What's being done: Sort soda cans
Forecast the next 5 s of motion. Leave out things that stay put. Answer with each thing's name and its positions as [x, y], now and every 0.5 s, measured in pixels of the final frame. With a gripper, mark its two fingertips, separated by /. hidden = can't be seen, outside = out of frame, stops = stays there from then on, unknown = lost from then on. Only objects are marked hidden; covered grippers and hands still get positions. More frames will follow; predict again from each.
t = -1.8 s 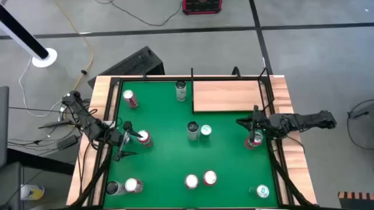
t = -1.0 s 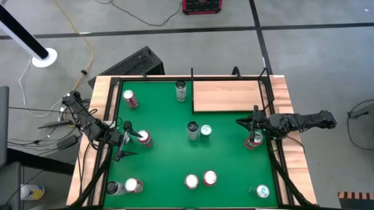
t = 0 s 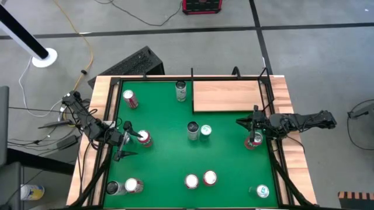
robot's left gripper: [142, 138]/[138, 154] [142, 138]/[138, 154] [139, 134]/[134, 151] [138, 130]/[133, 145] [139, 125]/[135, 138] [143, 123]/[140, 136] [150, 120]/[149, 137] [165, 117]/[167, 134] [155, 92]/[160, 108] [150, 96]/[153, 112] [147, 100]/[149, 116]
robot's right gripper: [236, 121]/[236, 120] [236, 121]/[236, 120] [236, 121]/[236, 119] [237, 117]/[237, 115] [232, 122]/[232, 120] [217, 129]/[217, 122] [203, 135]/[203, 122] [194, 136]/[194, 122] [189, 121]/[188, 109] [190, 128]/[187, 115] [193, 135]/[191, 123]

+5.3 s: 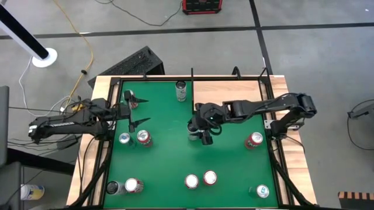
tall silver can with black top: [193, 131] [193, 131] [193, 131] [193, 131] [193, 131] [192, 130] [192, 129] [193, 123] [196, 118] stops
robot's right gripper: [190, 135]/[188, 123] [191, 133]/[189, 122] [193, 133]/[189, 122] [192, 131]/[189, 120] [192, 134]/[188, 120] [193, 135]/[190, 122] [192, 129]/[191, 119] [191, 121]/[194, 112] [194, 116]/[200, 107] [194, 117]/[201, 105] [200, 124]/[198, 109]

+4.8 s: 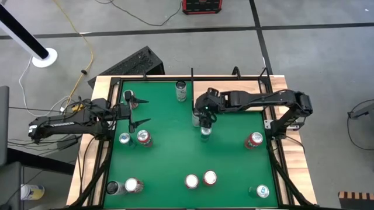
robot's left gripper: [148, 102]/[150, 118] [148, 102]/[150, 118] [148, 102]/[150, 118] [148, 103]/[150, 119] [148, 102]/[150, 118] [148, 102]/[150, 118] [148, 102]/[150, 118] [148, 102]/[150, 117] [147, 99]/[150, 114] [146, 106]/[148, 120] [144, 109]/[145, 124]
robot's right gripper: [198, 117]/[201, 103] [200, 121]/[197, 107] stops

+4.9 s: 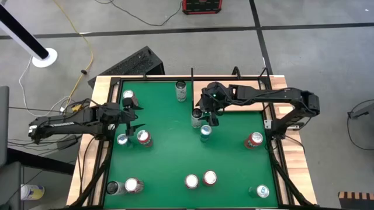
tall silver can with black top: [197, 118] [197, 118] [196, 118] [196, 118] [196, 118] [197, 117] [198, 115] [206, 103] [205, 84] [202, 80] [201, 79]
robot's left gripper: [144, 109]/[145, 124] [144, 109]/[145, 124] [144, 109]/[145, 124] [144, 109]/[145, 124] [144, 109]/[145, 124] [144, 109]/[145, 124] [145, 111]/[145, 126] [142, 96]/[148, 110] [142, 98]/[147, 111] stops
robot's right gripper: [198, 120]/[196, 107] [197, 122]/[195, 109] [196, 121]/[194, 108] [196, 118]/[195, 106] [195, 121]/[194, 109] [195, 121]/[194, 110] [197, 116]/[196, 106] [206, 103]/[207, 93] [203, 85]/[204, 75] [199, 78]/[201, 69] [199, 78]/[200, 69]

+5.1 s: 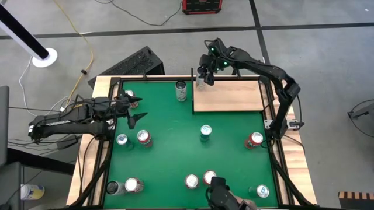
robot's right gripper: [199, 77]/[201, 68] [198, 77]/[200, 68] [199, 78]/[202, 66] [205, 76]/[207, 64] [215, 118]/[211, 104] [214, 141]/[212, 126] [206, 143]/[204, 128] [199, 139]/[199, 124] [200, 135]/[201, 122] stops

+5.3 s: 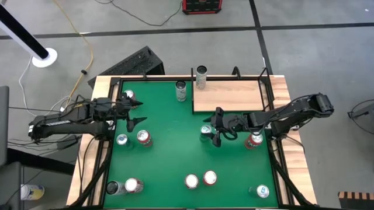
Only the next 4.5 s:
green can with silver top: [205, 133] [206, 133] [208, 129] [211, 124] [215, 99] [215, 84] [217, 81] stops
robot's right gripper: [201, 133]/[203, 121] [202, 134]/[204, 122] [202, 135]/[204, 124] [205, 129]/[207, 120] [211, 95]/[215, 86] [211, 83]/[215, 76] [213, 79]/[218, 73] [212, 80]/[218, 72] [214, 75]/[221, 66] [213, 90]/[217, 78]

